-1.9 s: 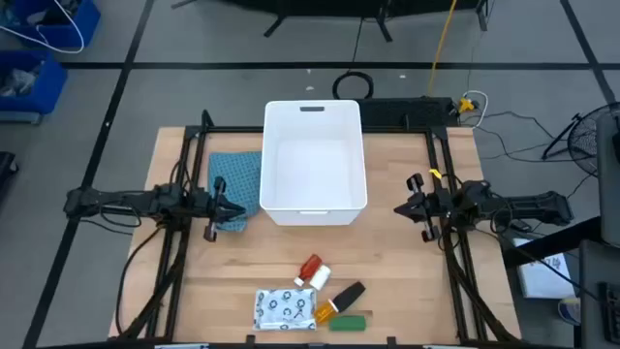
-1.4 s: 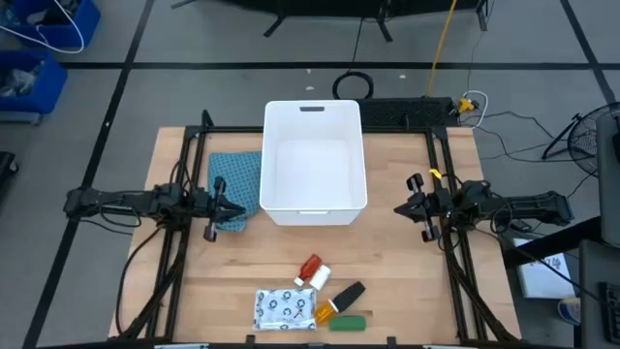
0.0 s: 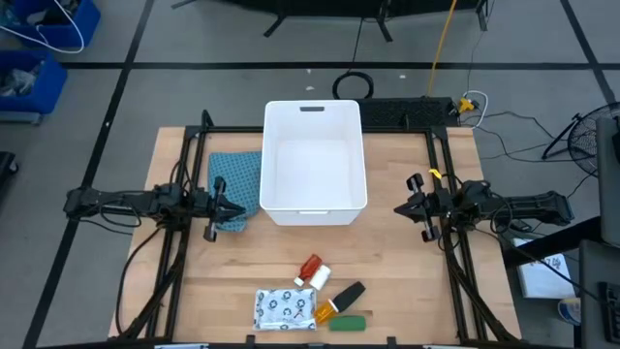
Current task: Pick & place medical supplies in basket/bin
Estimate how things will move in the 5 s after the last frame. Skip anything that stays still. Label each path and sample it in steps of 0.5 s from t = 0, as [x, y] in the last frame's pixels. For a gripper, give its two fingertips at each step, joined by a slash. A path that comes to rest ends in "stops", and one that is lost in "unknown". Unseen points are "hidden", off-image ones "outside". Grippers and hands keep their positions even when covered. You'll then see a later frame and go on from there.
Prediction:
black bandage roll: [348, 297] [348, 297] [348, 297] [348, 297] [348, 297] [348, 297] [348, 297] [348, 297] [347, 297] [350, 287] [360, 255]
robot's left gripper: [245, 210]/[244, 213] [245, 210]/[244, 213] [245, 210]/[244, 213] [244, 209]/[244, 212] [245, 207]/[244, 210] [244, 195]/[244, 198] stops
robot's right gripper: [393, 211]/[393, 211] [393, 211]/[393, 211] [393, 211]/[393, 211] [393, 211]/[393, 211] [399, 202]/[399, 202] [371, 205]/[371, 201] [346, 270]/[340, 252] [356, 298]/[347, 281] [355, 303]/[347, 287] [357, 286]/[355, 282] [366, 253]/[365, 249]

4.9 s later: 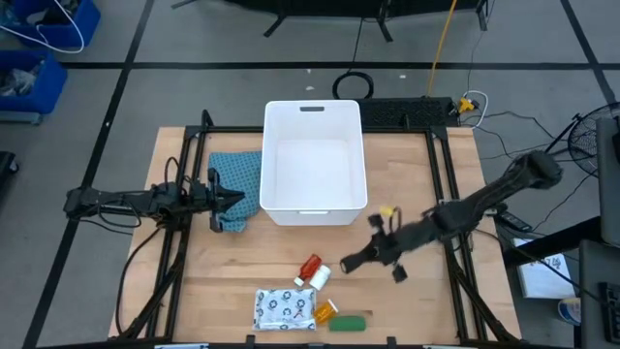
black bandage roll: [355, 261] [381, 230] [382, 190] [338, 132] [316, 136] [306, 155] [308, 165] [310, 162] [310, 152] [309, 142] [309, 142]
robot's right gripper: [362, 259]/[360, 255] [384, 229]/[382, 224] [386, 196]/[386, 190] [343, 133]/[344, 129] [313, 131]/[313, 128] [313, 155]/[312, 152] [315, 165]/[314, 162] [315, 163]/[312, 153] [321, 140]/[321, 124] [358, 156]/[357, 155] [379, 206]/[379, 206]

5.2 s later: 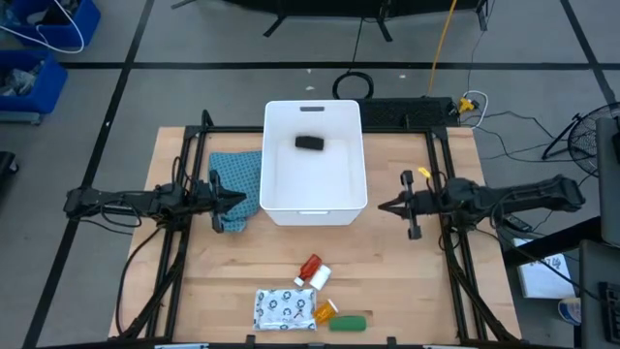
white patterned packet: [285, 309] [285, 309] [285, 309] [285, 309] [285, 309] [285, 309] [285, 309] [273, 292] [262, 276] [250, 254] [239, 223]
robot's left gripper: [246, 195]/[246, 197] [246, 195]/[246, 197] [252, 222]/[252, 225] [273, 288]/[272, 291] [293, 334]/[292, 341] [294, 316]/[291, 342] [292, 310]/[290, 333] [288, 327]/[288, 328] [278, 306]/[278, 306] [242, 262]/[242, 262] [234, 232]/[234, 232]

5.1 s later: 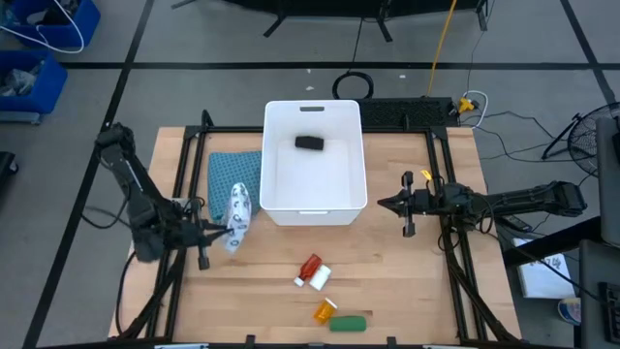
white patterned packet: [236, 217] [222, 160] [264, 135] [300, 129] [309, 148] [317, 168] [319, 180] [318, 184] stops
robot's left gripper: [233, 228]/[233, 228] [222, 169]/[222, 169] [269, 141]/[269, 141] [305, 132]/[305, 132] [321, 156]/[321, 156] [327, 179]/[327, 179] [329, 188]/[329, 188] [323, 193]/[323, 193] [323, 192]/[322, 196] [323, 169]/[318, 186] [307, 156]/[307, 157]

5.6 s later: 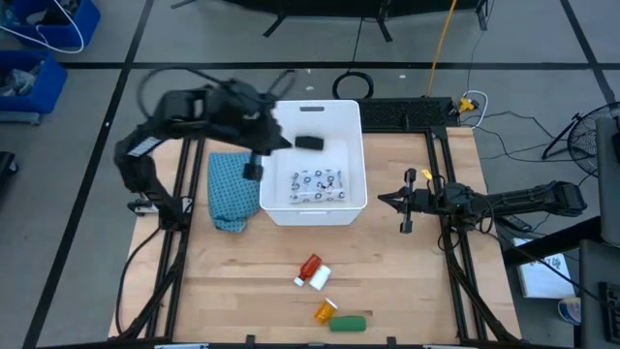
robot's left gripper: [289, 143]/[289, 143] [255, 137]/[255, 137] [253, 159]/[253, 159] [242, 194]/[242, 194] [249, 200]/[249, 200] stops
robot's right gripper: [379, 196]/[379, 196] [379, 195]/[379, 195] [379, 196]/[379, 196] [379, 196]/[379, 196] [379, 196]/[379, 196] [380, 201]/[380, 201] [368, 234]/[368, 234] [342, 282]/[342, 282] [357, 314]/[355, 306] [356, 326]/[353, 308] [355, 330]/[351, 310]

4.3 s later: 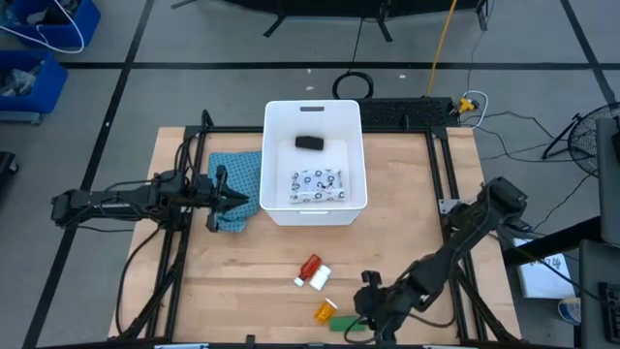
green bandage roll: [347, 323] [347, 324] [348, 326] [345, 321] [352, 292] [362, 258] [371, 223] [378, 214] [385, 205] [390, 197] [386, 183]
robot's right gripper: [358, 324]/[356, 310] [355, 332]/[351, 311] [357, 334]/[353, 315] [356, 326]/[354, 317] [359, 299]/[358, 295] [365, 256]/[364, 252] [382, 225]/[381, 220] [413, 214]/[412, 210] [414, 203]/[413, 198] [393, 200]/[393, 196] [392, 188]/[392, 184]

